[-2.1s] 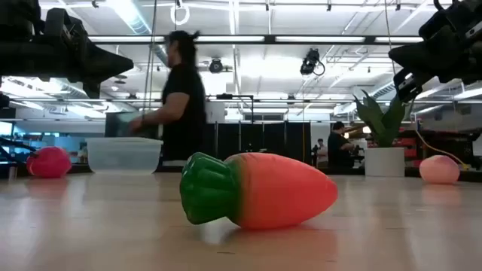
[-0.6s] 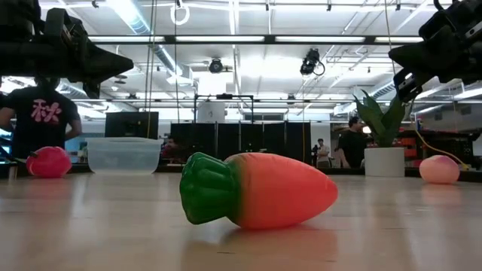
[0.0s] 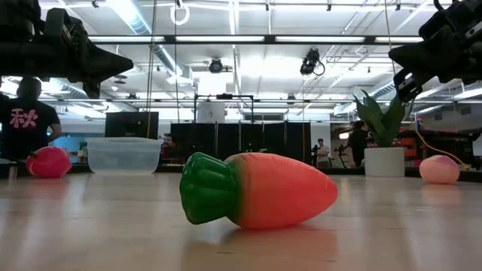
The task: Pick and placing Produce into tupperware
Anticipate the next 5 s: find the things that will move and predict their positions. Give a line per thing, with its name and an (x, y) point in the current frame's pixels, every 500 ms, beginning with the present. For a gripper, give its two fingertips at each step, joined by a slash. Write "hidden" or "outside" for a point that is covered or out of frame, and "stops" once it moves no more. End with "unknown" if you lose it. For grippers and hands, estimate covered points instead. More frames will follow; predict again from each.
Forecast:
robot's left gripper: (133, 68)/(133, 66) (133, 68)/(133, 66) (133, 68)/(133, 66) (133, 68)/(133, 66) (133, 67)/(133, 67) (133, 67)/(133, 67) (130, 58)/(130, 58) (137, 61)/(137, 61) (138, 63)/(138, 62) (136, 69)/(135, 68) (140, 86)/(140, 86)
robot's right gripper: (389, 56)/(388, 57) (386, 57)/(386, 58) (385, 53)/(385, 54) (388, 51)/(388, 51) outside (320, 41)/(320, 41) (300, 66)/(300, 66) (279, 73)/(269, 77) (274, 97)/(260, 96) (275, 111)/(260, 109) (283, 120)/(264, 117)

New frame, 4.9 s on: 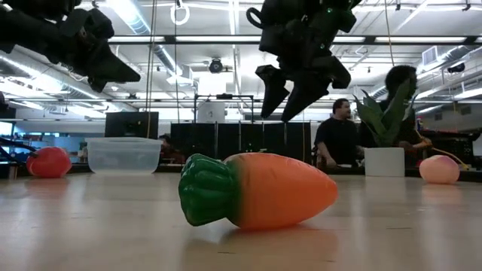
robot's left gripper: (140, 82)/(140, 81) (153, 75)/(153, 75) (164, 80)/(163, 80) stops
robot's right gripper: (283, 120)/(264, 117) (284, 122)/(266, 119) (284, 122)/(268, 120) (282, 121)/(265, 119) (282, 121)/(266, 119) (285, 128)/(266, 130) (292, 145)/(269, 144) (296, 158)/(271, 154) (298, 181)/(272, 177) (286, 168)/(263, 164) (288, 179)/(264, 173)

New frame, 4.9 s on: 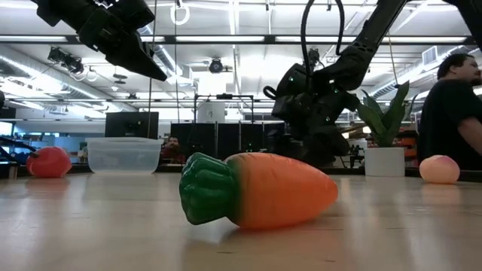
green toy corn cob: hidden hidden hidden (253, 147) (246, 134) (235, 117) (233, 114) (232, 112) stops
robot's left gripper: (165, 79)/(164, 79) (165, 79)/(164, 79) (165, 79)/(164, 79) (165, 79)/(164, 79) (165, 79)/(164, 79) (169, 74)/(168, 73) (177, 71)/(174, 68) (183, 66)/(185, 54) (202, 87)/(198, 87) (217, 91)/(209, 102) (222, 85)/(207, 110)
robot's right gripper: (289, 178)/(265, 174) (281, 180)/(262, 172) (277, 177)/(265, 174) (262, 169)/(256, 167) (246, 141)/(243, 140) (232, 122)/(230, 122) (232, 122)/(230, 122) (231, 120)/(229, 120) (228, 117)/(227, 117) stops

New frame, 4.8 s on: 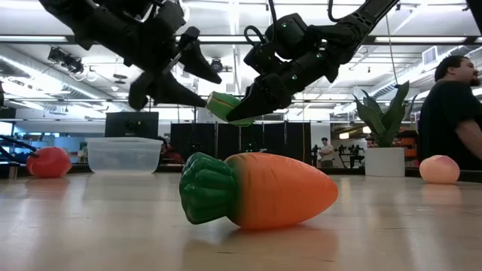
green toy corn cob: (230, 109) (230, 109) (230, 109) (230, 109) (230, 110) (230, 111) (229, 110) (215, 104) (181, 87) hidden hidden
robot's left gripper: (221, 83)/(207, 106) (231, 85)/(219, 113) (231, 94)/(219, 119) (228, 99)/(221, 115) (228, 99)/(221, 115) (227, 99)/(221, 115) (224, 99)/(218, 115) (211, 94)/(209, 108) (178, 80)/(181, 93) (143, 60)/(152, 71) (141, 67)/(154, 74)
robot's right gripper: (228, 117)/(227, 116) (228, 116)/(227, 116) (228, 116)/(227, 116) (228, 117)/(227, 117) (228, 117)/(227, 116) (228, 117)/(227, 116) (245, 103)/(243, 104) (271, 51)/(267, 57) (283, 47)/(278, 54) stops

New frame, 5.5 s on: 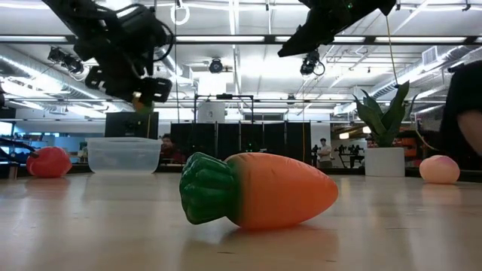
green toy corn cob: (143, 103) (114, 126) (112, 133) (111, 140) (111, 141) (110, 141) (110, 149) (111, 162) stops
robot's left gripper: (135, 103)/(148, 106) (105, 123)/(120, 126) (98, 125)/(113, 129) (104, 135)/(119, 140) (103, 135)/(120, 140) (102, 135)/(119, 140) (101, 134)/(120, 141) (104, 134)/(123, 142) (125, 114)/(141, 119) (142, 107)/(152, 109) (133, 116)/(132, 113)
robot's right gripper: (283, 48)/(278, 55) (283, 48)/(278, 55) (283, 48)/(278, 55) (283, 48)/(278, 55) (283, 48)/(278, 55) (283, 48)/(278, 55) (283, 48)/(278, 55) (283, 48)/(279, 56) (312, 65)/(307, 79) (338, 93)/(344, 102) (341, 84)/(337, 93)

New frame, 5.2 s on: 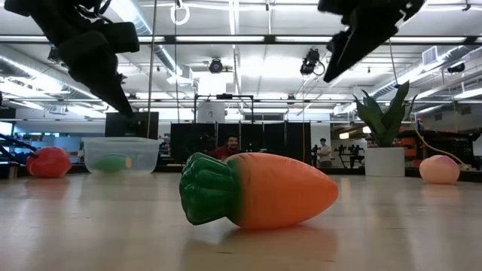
orange toy carrot: (257, 190) (257, 190) (257, 190) (251, 189) (245, 189) (231, 155) (212, 99) (203, 72) (205, 83) stops
robot's left gripper: (132, 115)/(129, 112) (130, 110)/(125, 105) (133, 103)/(126, 96) (135, 101)/(128, 94) (135, 101)/(129, 93) (135, 101)/(129, 93) (136, 100)/(130, 93) (148, 87)/(142, 79) (168, 71)/(161, 62) (178, 81)/(172, 74) (185, 74)/(181, 65)
robot's right gripper: (339, 70)/(326, 81) (330, 79)/(301, 95) (330, 95)/(286, 119) (311, 157)/(266, 166) (305, 205)/(260, 201) (287, 201)/(266, 199) (254, 127)/(240, 133) (222, 89)/(222, 89) (221, 97)/(221, 95) stops

